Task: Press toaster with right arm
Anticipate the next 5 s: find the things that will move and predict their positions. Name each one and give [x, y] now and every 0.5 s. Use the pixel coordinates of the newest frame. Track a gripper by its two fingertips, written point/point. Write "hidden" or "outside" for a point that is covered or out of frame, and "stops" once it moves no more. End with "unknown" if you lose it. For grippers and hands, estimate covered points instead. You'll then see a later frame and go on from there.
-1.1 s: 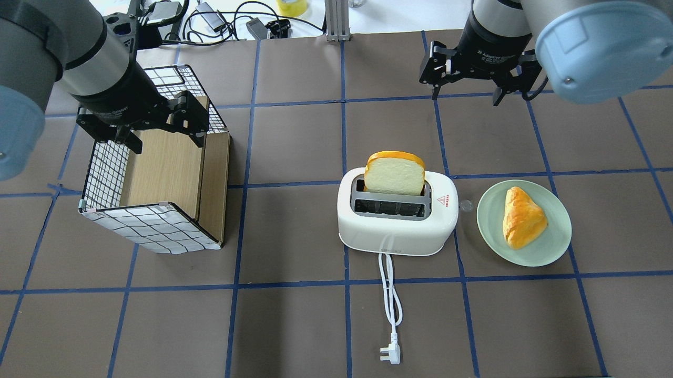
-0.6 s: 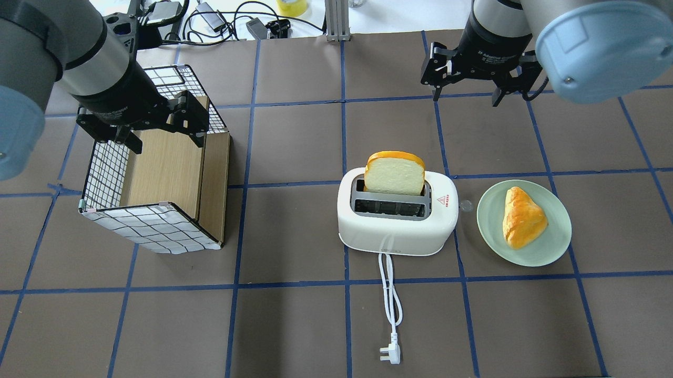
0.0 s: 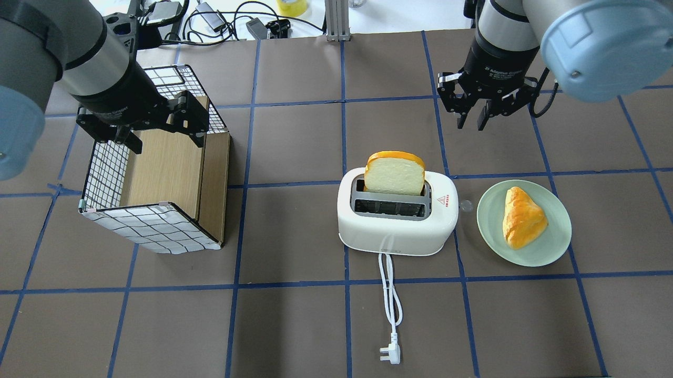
slice of bread: [394, 176] [394, 176] [394, 176] [394, 176] [394, 176] [394, 181] [394, 186] [395, 192] stops
robot's right gripper: [499, 145]/[511, 146] [520, 174]/[520, 174] [509, 199]/[509, 199] [496, 225]/[496, 225] [499, 230]/[500, 230] [498, 230]/[498, 230] [492, 231]/[492, 231] [492, 236]/[492, 236] [493, 237]/[493, 237] [492, 239]/[492, 239] [495, 234]/[495, 234]

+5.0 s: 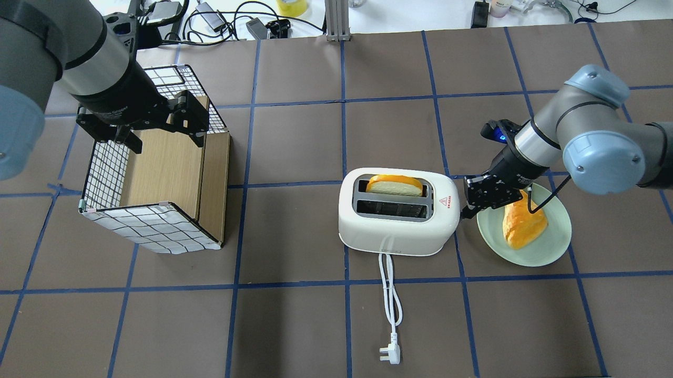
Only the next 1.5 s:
slice of bread: [394, 194] [393, 176] stops
robot's right gripper: [496, 232]/[497, 232] [519, 197]/[519, 197] [552, 139]/[552, 139] [494, 84]/[520, 87]

